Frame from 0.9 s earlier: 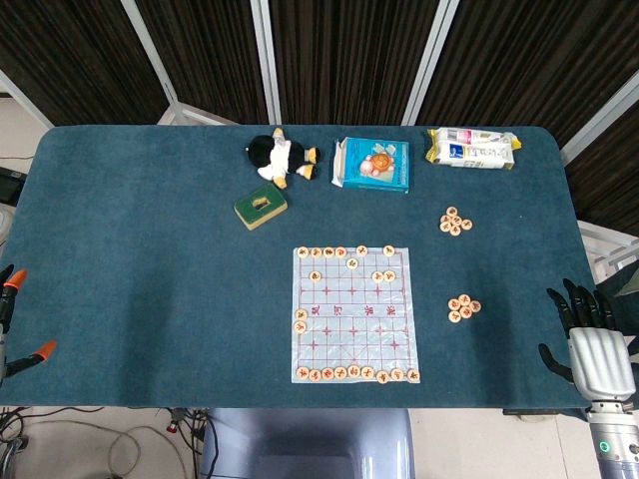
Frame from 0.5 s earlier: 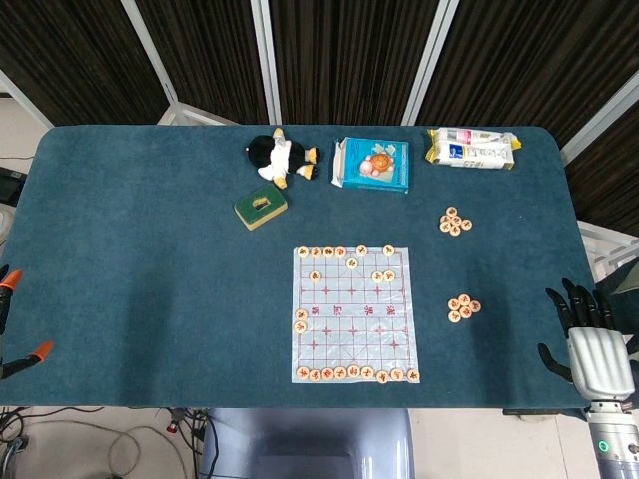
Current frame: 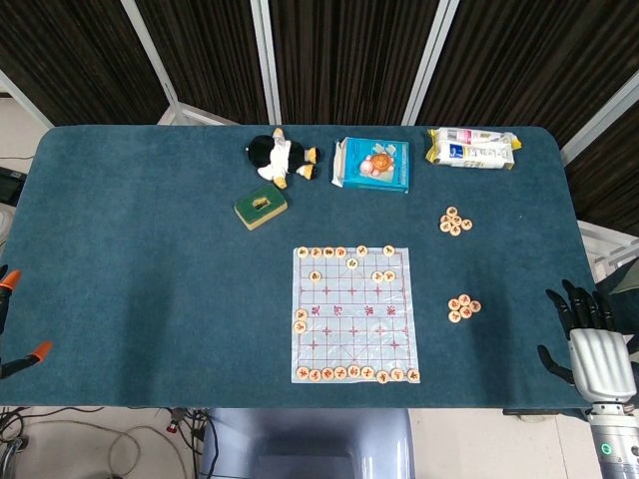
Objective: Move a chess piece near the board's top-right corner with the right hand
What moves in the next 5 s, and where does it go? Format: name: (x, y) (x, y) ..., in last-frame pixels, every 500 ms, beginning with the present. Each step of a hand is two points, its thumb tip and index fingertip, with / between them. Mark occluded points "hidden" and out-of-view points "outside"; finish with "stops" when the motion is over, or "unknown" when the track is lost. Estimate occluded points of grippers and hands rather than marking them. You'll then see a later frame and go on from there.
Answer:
right robot hand: (539, 346)/(547, 290) (526, 341)/(531, 286) (490, 318)/(485, 266) (421, 297)/(417, 257) (390, 291)/(387, 262) (390, 287)/(389, 265) (390, 286)/(389, 268) (389, 285)/(389, 270) (388, 284)/(388, 271) (386, 283)/(386, 270) (385, 276)/(386, 262)

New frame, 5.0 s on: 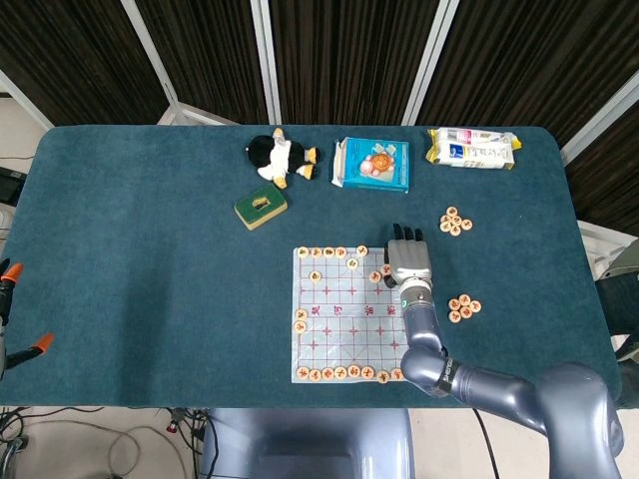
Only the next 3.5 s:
right robot hand: (385, 276)/(386, 262) (385, 273)/(386, 259) (386, 272)/(387, 258) (387, 271)/(387, 256) (387, 266)/(388, 246) (409, 269)/(410, 235) (485, 316)/(487, 271) (530, 344)/(533, 292)

